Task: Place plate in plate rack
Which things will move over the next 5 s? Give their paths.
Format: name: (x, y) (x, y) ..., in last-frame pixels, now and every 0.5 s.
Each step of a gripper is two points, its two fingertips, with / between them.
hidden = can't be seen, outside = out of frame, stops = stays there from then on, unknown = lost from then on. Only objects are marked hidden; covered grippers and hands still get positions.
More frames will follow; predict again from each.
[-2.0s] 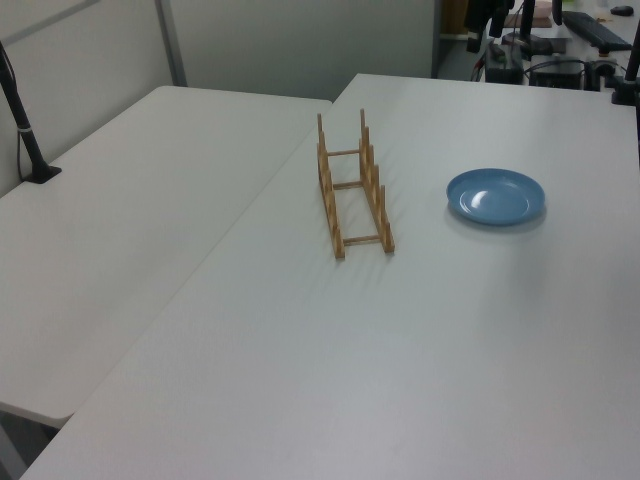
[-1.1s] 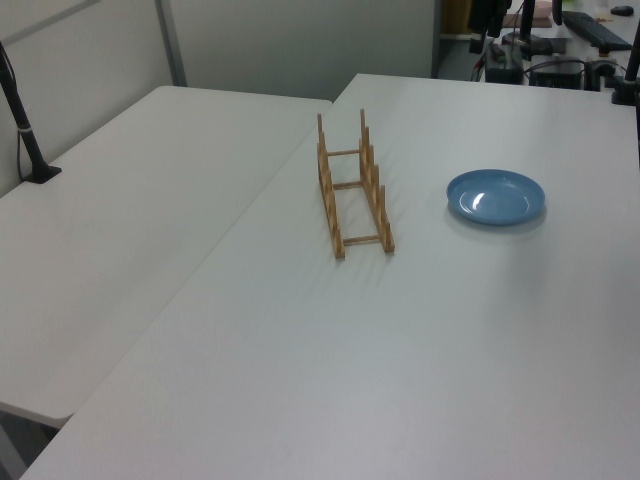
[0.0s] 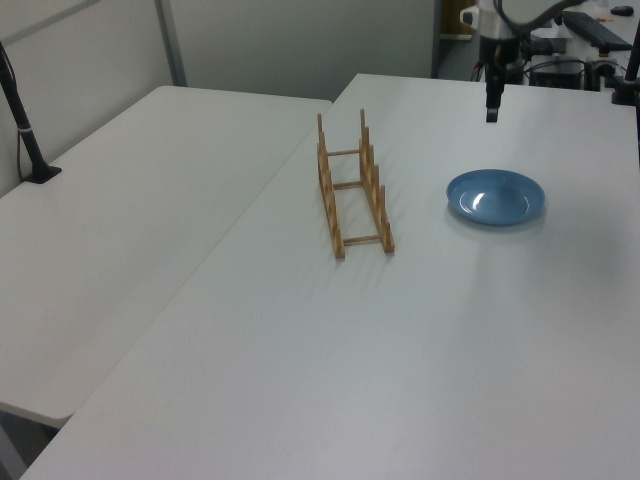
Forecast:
blue plate: (496, 197) (496, 197) (496, 197) (492, 201) (467, 202) (463, 202) (465, 203) (465, 203) (465, 203) (463, 201) (460, 198)
gripper: (493, 102)/(491, 122) (489, 143)/(486, 163) (488, 158)/(482, 173) (481, 180)/(476, 190) (478, 180)/(476, 184) (472, 138)/(472, 138) (480, 149)/(479, 151) (487, 170)/(477, 186) (491, 183)/(483, 191) (484, 184)/(482, 187) (480, 175)/(478, 177)

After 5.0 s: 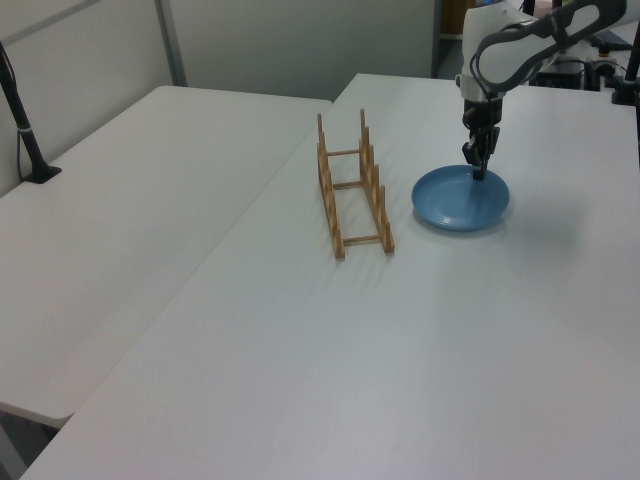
blue plate: (460, 198) (455, 188) (436, 146) (400, 96) (375, 98) (356, 120) (344, 144) (347, 157) (357, 173) stops
gripper: (480, 176)/(478, 178) (474, 158)/(473, 159) (456, 119)/(455, 120) (421, 59)/(420, 60) (404, 57)/(402, 59) (383, 79)/(382, 81) (371, 103)/(370, 105) (372, 114)/(370, 116) (380, 107)/(368, 129) (392, 100)/(365, 132) (412, 93)/(376, 113)

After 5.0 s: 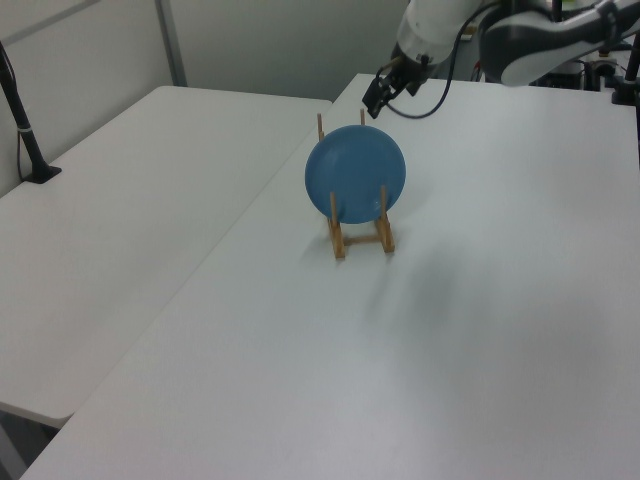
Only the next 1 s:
gripper: (410, 93)/(374, 113) (476, 88)/(434, 103) (500, 63)/(469, 81)

